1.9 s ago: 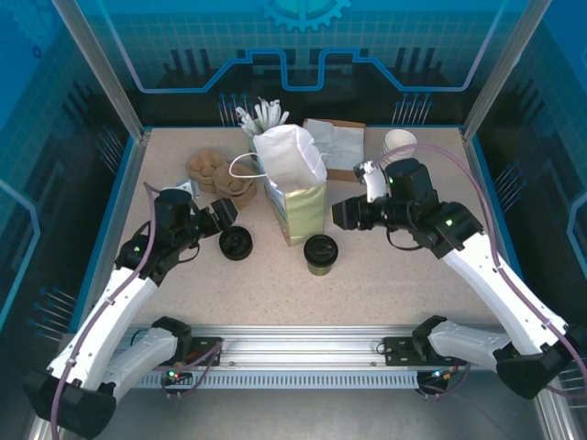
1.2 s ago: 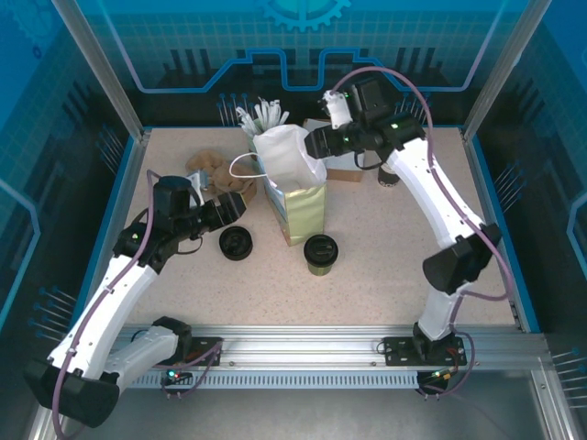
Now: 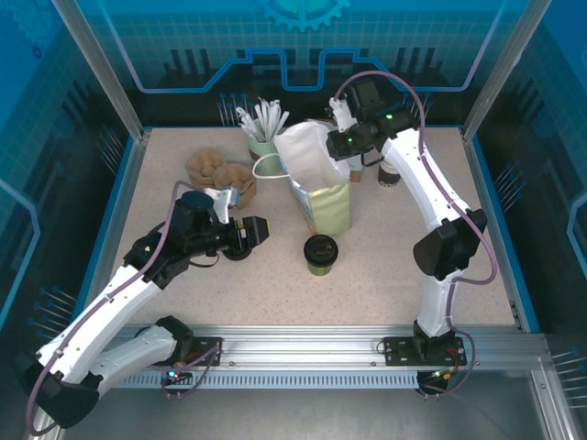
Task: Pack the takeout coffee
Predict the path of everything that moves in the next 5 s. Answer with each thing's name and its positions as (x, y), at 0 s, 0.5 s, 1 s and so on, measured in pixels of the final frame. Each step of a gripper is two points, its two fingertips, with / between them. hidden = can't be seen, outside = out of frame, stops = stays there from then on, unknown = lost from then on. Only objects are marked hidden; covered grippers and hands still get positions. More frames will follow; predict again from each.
green and white paper bag: (316, 178) (340, 187) (359, 198) (372, 204) stops
green coffee cup with black lid: (320, 255) (320, 255) (320, 255) (320, 255) (320, 255) (319, 255) (301, 248) (283, 241) (266, 236) stops
robot's left gripper: (250, 228)/(269, 227) (266, 235)/(286, 236) (282, 236)/(304, 240) (302, 239)/(332, 253) (306, 239)/(335, 255) (308, 242)/(332, 257) (304, 241)/(327, 254) (274, 230)/(299, 240) (251, 227)/(278, 235) (246, 212)/(280, 219) (214, 191)/(240, 180)
robot's right gripper: (332, 151)/(334, 150) (361, 162)/(364, 162) (385, 178)/(390, 178) (394, 184)/(408, 188) (402, 185)/(420, 191) stops

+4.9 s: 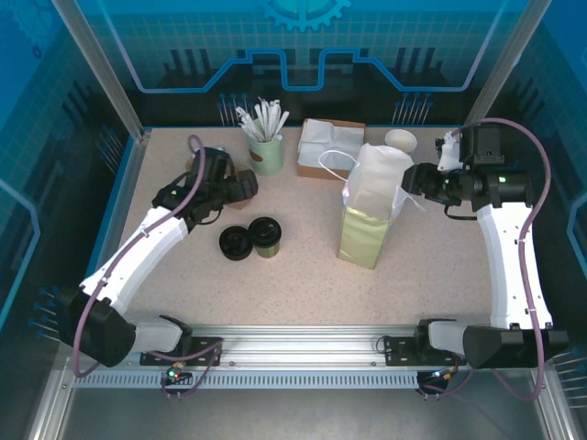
robot's left gripper: (219, 189)/(249, 182) (215, 192)/(231, 177) (217, 191)/(230, 177) (219, 188)/(228, 177) (221, 184)/(226, 177) (219, 182)/(225, 174) (215, 188)/(223, 177) (217, 189)/(223, 180) (217, 190)/(223, 181) (217, 187)/(222, 180) (217, 183)/(222, 176)

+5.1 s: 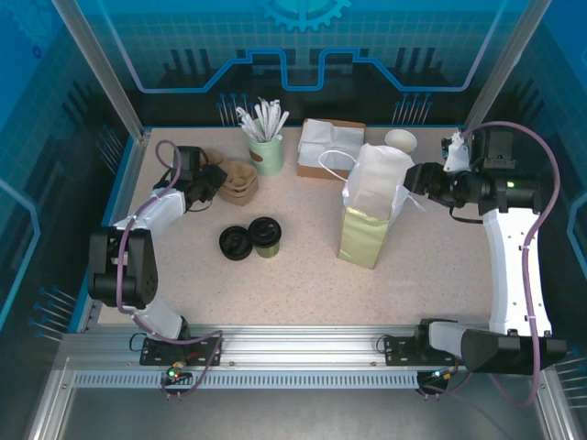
brown pulp cup carrier: (223, 170) (223, 167) (223, 151) (239, 122) (286, 135) (318, 153) (325, 154) (332, 156) (331, 166) (315, 189) (309, 193)
robot's left gripper: (218, 183)/(222, 177) (220, 180)/(223, 177) (216, 163)/(217, 162) (212, 130)/(213, 129) (277, 164)/(278, 164) (302, 175)/(303, 176) (309, 175)/(310, 176) (306, 168)/(315, 178) (289, 156)/(301, 178) (305, 183)/(312, 207) (303, 183)/(310, 208)
robot's right gripper: (406, 181)/(422, 188) (406, 181)/(422, 187) (406, 181)/(422, 187) (402, 163)/(415, 164) (380, 189)/(386, 177) (368, 200)/(372, 188) (358, 191)/(362, 184) (359, 185)/(359, 185) (354, 189)/(354, 189) (336, 206)/(336, 206) (329, 211)/(329, 211)

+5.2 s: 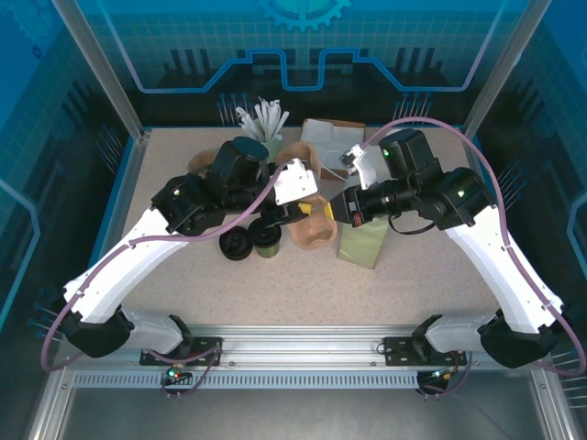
green and white paper bag: (373, 204) (373, 204) (373, 204) (373, 204) (373, 204) (373, 204) (372, 204) (364, 204) (350, 207) (342, 211) (340, 215)
brown pulp cup carrier: (306, 195) (306, 195) (306, 195) (308, 194) (309, 193) (311, 188) (314, 182) (322, 182) (330, 190) (332, 207) (331, 214)
robot's left gripper: (303, 184)/(309, 206) (305, 185)/(310, 203) (306, 186)/(311, 203) (308, 186)/(312, 201) (308, 185)/(312, 200) (309, 180)/(314, 195) (311, 172)/(316, 187) (319, 174)/(324, 190) (331, 180)/(335, 196) (334, 199)/(338, 213) (331, 206)/(335, 218)
robot's right gripper: (328, 211)/(328, 211) (328, 212)/(328, 212) (327, 212)/(327, 212) (329, 210)/(331, 210) (375, 191)/(391, 190) (403, 192)/(426, 195) (394, 195)/(409, 198) (394, 194)/(394, 194) (373, 198)/(373, 198) (369, 201)/(369, 201) (364, 208)/(364, 208)

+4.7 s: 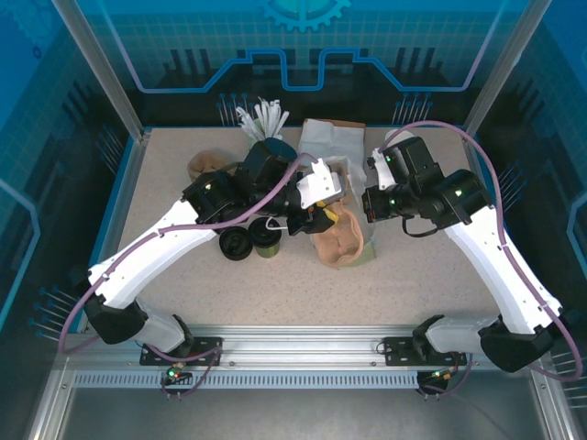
green and white paper bag: (341, 213) (339, 217) (338, 221) (336, 223) (336, 223) (339, 223) (341, 222) (344, 222) (347, 223) (349, 224) (351, 229)
brown pulp cup carrier: (332, 214) (330, 214) (329, 219) (327, 221) (329, 220) (333, 219) (337, 218) (339, 218) (342, 219) (345, 219) (346, 229)
robot's left gripper: (333, 205)/(337, 219) (329, 205)/(333, 217) (330, 211)/(333, 222) (325, 212)/(329, 222) (327, 216)/(331, 225) (330, 215)/(334, 224) (336, 212)/(340, 221) (343, 216)/(347, 225) (345, 216)/(349, 225) (345, 218)/(349, 227) (345, 221)/(349, 232)
robot's right gripper: (367, 203)/(367, 203) (364, 210)/(364, 210) (358, 213)/(359, 213) (354, 216)/(356, 215) (353, 213)/(356, 213) (364, 199)/(377, 201) (364, 206)/(378, 206) (370, 211)/(377, 210) (377, 212)/(383, 212) stops

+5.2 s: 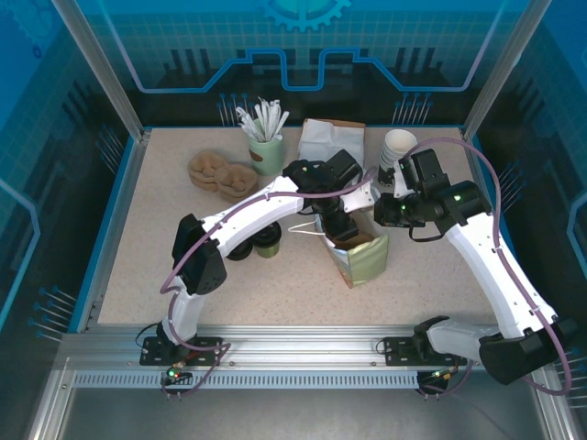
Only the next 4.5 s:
brown pulp cup carrier: (347, 233) (348, 237) (348, 237) (349, 237) (349, 237) (349, 237) (353, 231) (361, 226) (353, 241) (352, 244)
robot's left gripper: (344, 217)/(351, 234) (343, 207)/(354, 237) (349, 185)/(363, 219) (324, 173)/(343, 210) (290, 200)/(311, 234) (282, 206)/(303, 240) (279, 204)/(301, 238) (276, 201)/(298, 235) (288, 201)/(312, 226) (332, 211)/(348, 219)
robot's right gripper: (378, 214)/(383, 214) (378, 213)/(383, 214) (375, 210)/(383, 211) (378, 192)/(401, 191) (362, 177)/(382, 170) (356, 183)/(369, 177) (365, 180)/(365, 180) (376, 184)/(376, 184) (368, 197)/(368, 197) (373, 198)/(373, 198)

